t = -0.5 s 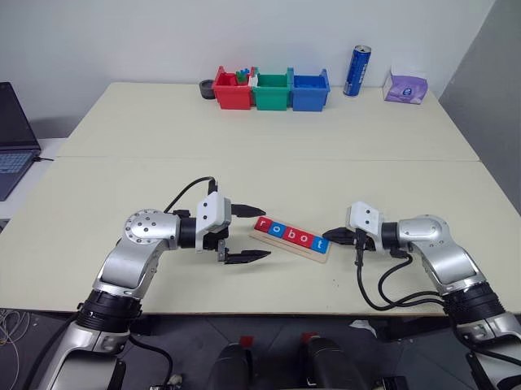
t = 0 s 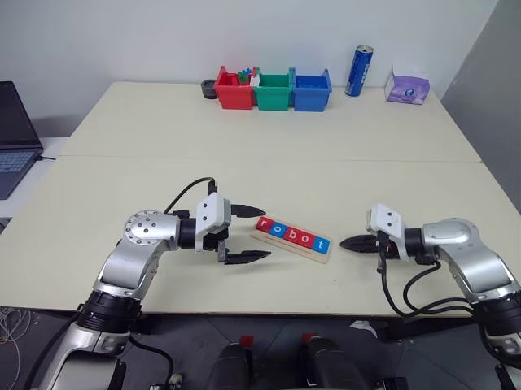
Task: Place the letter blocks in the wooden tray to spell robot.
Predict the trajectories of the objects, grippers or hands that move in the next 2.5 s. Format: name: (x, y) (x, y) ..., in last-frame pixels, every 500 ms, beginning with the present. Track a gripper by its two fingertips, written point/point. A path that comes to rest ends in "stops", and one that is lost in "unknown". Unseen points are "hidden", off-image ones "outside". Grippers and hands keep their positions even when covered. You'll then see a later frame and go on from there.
left gripper: (266, 213)/(271, 253) (261, 220)/(267, 261) (256, 228)/(262, 269) (257, 225)/(264, 265) (259, 222)/(265, 262) (257, 221)/(265, 260)
right gripper: (339, 243)/(340, 245) (325, 249)/(326, 250) (311, 255)/(312, 256) (311, 254)/(312, 256) (316, 253)/(316, 254) (321, 253)/(321, 256)

